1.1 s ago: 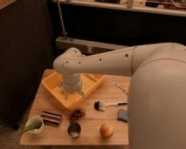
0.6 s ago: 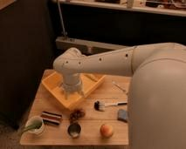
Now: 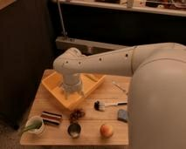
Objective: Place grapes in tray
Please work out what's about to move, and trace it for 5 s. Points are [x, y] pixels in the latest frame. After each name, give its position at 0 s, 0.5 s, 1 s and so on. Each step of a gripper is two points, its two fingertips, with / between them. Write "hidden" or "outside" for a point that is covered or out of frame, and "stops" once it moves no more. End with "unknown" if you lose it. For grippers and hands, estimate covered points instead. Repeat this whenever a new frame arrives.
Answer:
bunch of dark red grapes: [77, 115] [77, 115] [77, 115] [77, 115] [77, 115] [77, 115] [77, 115] [77, 116] [78, 117] [87, 108] [93, 87]
robot's right gripper: [66, 98]/[84, 96] [66, 98]/[84, 96] [66, 98]/[84, 96] [69, 98]/[86, 100] [72, 106]/[88, 106] [68, 110]/[84, 108] [66, 113]/[81, 110] [69, 119]/[80, 116] [74, 116]/[76, 116] [85, 106]/[86, 107] [94, 85]/[96, 85]

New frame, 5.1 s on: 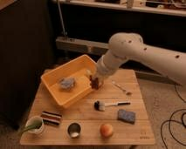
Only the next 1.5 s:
bunch of dark red grapes: [94, 82] [83, 68] [75, 67] [81, 76]
robot's right gripper: [95, 80]/[96, 80] [81, 63]/[82, 63] [72, 63]/[74, 63] [76, 73]/[82, 74]

